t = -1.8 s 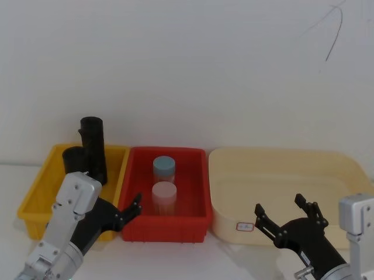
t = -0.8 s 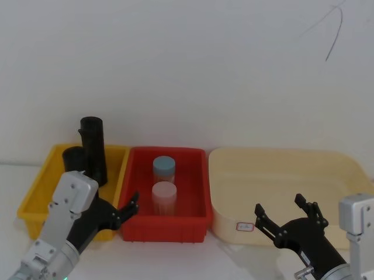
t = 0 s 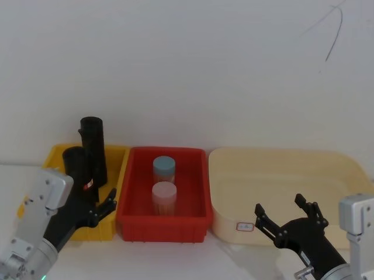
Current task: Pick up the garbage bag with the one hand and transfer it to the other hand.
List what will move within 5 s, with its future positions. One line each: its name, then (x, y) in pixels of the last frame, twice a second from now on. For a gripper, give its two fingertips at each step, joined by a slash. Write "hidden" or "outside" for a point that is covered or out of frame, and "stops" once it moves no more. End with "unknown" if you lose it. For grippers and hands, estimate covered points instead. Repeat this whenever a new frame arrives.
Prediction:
black garbage bag roll: (81, 182) (81, 182) (81, 182) (81, 182) (81, 182) (81, 182) (80, 182) (90, 169) (107, 149) (124, 128) (153, 130)
robot's left gripper: (78, 174)/(116, 192) (64, 169)/(103, 186) (47, 167)/(88, 181) (43, 167)/(83, 178) (56, 162)/(93, 174) (72, 156)/(107, 168) (70, 150)/(99, 159) (70, 150)/(88, 155) (83, 122)/(98, 126) (114, 95)/(128, 101) (159, 88)/(173, 96)

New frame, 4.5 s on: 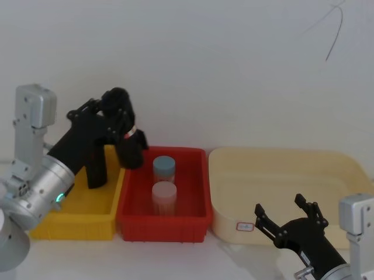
black garbage bag roll: (124, 128) (153, 130) (182, 132) (210, 134) (212, 134) (213, 134) (213, 135) (210, 136) (209, 136) (217, 134) (258, 132)
robot's left gripper: (114, 95)/(128, 101) (159, 88)/(173, 96) (192, 94)/(204, 102) (202, 96)/(214, 104) (205, 97)/(217, 105) (206, 97)/(218, 105) (206, 97)/(218, 105) (206, 97)/(218, 105) (206, 97)/(219, 105) (200, 92)/(226, 110) (197, 91)/(228, 112)
robot's right gripper: (256, 207)/(294, 196) (256, 207)/(294, 196) (255, 206)/(293, 196) (238, 198)/(276, 183) (214, 186)/(252, 167) (199, 174)/(236, 154) (188, 166)/(225, 146) (188, 159)/(214, 144) (192, 154)/(212, 144) (202, 150)/(221, 140) (240, 146)/(259, 140)

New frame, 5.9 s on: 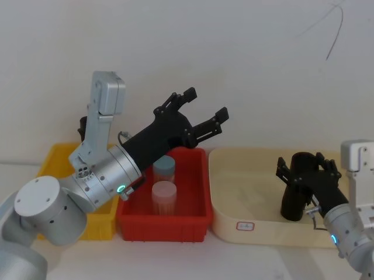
pink-lidded toothpick jar: (164, 200) (164, 200) (164, 200) (164, 200) (164, 200) (164, 200) (165, 199) (166, 198) (165, 197) (165, 195) (168, 186)
robot's left gripper: (197, 91)/(228, 112) (197, 91)/(228, 112) (186, 88)/(218, 108) (146, 76)/(182, 95) (88, 64)/(129, 82) (50, 57)/(96, 75) (36, 54)/(84, 72) (33, 54)/(81, 72) stops
robot's right gripper: (279, 159)/(314, 154) (282, 139)/(321, 132) (259, 139)/(298, 128) (232, 160)/(268, 146) (199, 169)/(233, 152) (167, 180)/(199, 158) (156, 191)/(184, 167) (155, 199)/(180, 174) (158, 196)/(175, 179) (155, 197)/(171, 180) (157, 185)/(174, 169)

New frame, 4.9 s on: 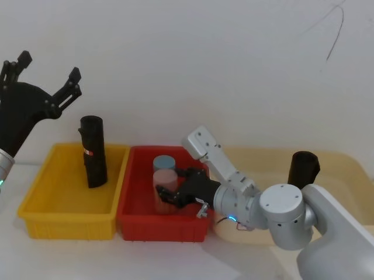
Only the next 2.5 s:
pink-lidded toothpick jar: (165, 191) (177, 169) (214, 162) (251, 175) (265, 212) (265, 212)
robot's right gripper: (156, 189)/(173, 172) (169, 165)/(187, 151) (208, 138)/(228, 126) (240, 145)/(267, 132) (231, 166)/(261, 148) (230, 177)/(259, 157)

